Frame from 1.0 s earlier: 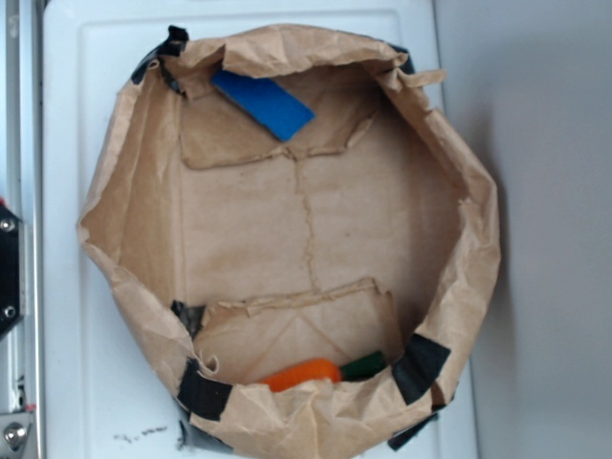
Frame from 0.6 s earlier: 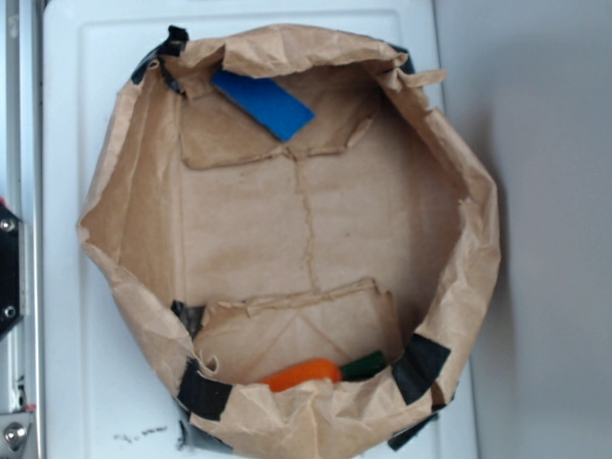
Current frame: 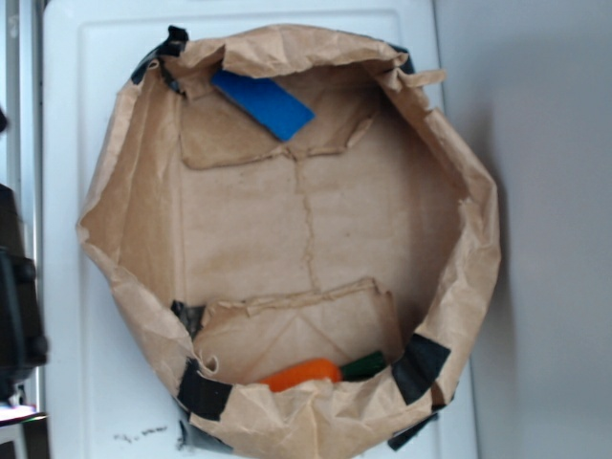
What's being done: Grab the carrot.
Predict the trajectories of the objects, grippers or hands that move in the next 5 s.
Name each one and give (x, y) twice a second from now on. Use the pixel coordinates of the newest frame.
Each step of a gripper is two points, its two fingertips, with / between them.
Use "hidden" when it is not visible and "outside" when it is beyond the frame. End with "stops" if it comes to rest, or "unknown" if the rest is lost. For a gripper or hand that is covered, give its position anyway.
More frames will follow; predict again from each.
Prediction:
orange toy carrot: (314, 377) (314, 377) (314, 377) (314, 377) (314, 377) (314, 377) (314, 377) (317, 391) (321, 405) (310, 359) (311, 381)
black robot gripper: outside (151, 206)/(173, 366) (239, 210)/(247, 354) (265, 206)/(272, 347) (394, 182)/(397, 311) (349, 178)/(339, 305) (284, 191)/(279, 316) (288, 231)/(283, 355) (292, 271)/(287, 395) (278, 291)/(275, 413) (277, 320)/(282, 440)

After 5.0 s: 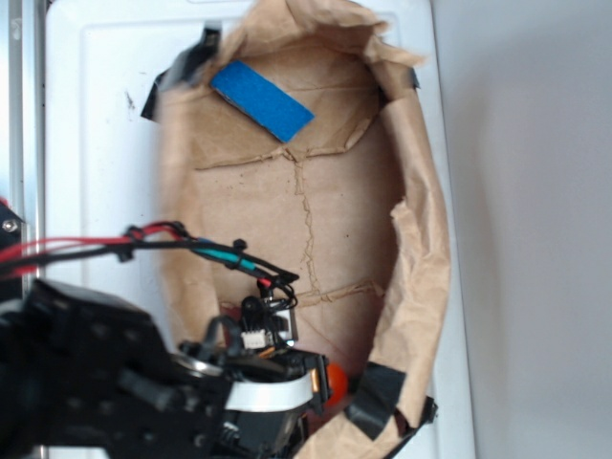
orange toy carrot: (311, 381) (313, 371) (313, 386) (310, 383) (308, 390) (328, 392) (320, 391) (322, 401) (325, 414) (334, 413) (317, 385)
black robot gripper: (277, 320)/(282, 440) (252, 312)/(266, 424) (258, 268)/(277, 385) (266, 255)/(282, 377) (277, 249)/(287, 371) (326, 287)/(321, 405) (338, 299)/(326, 415) (323, 319)/(313, 427) (308, 349)/(301, 445) (322, 370)/(313, 442) (318, 365)/(311, 416)

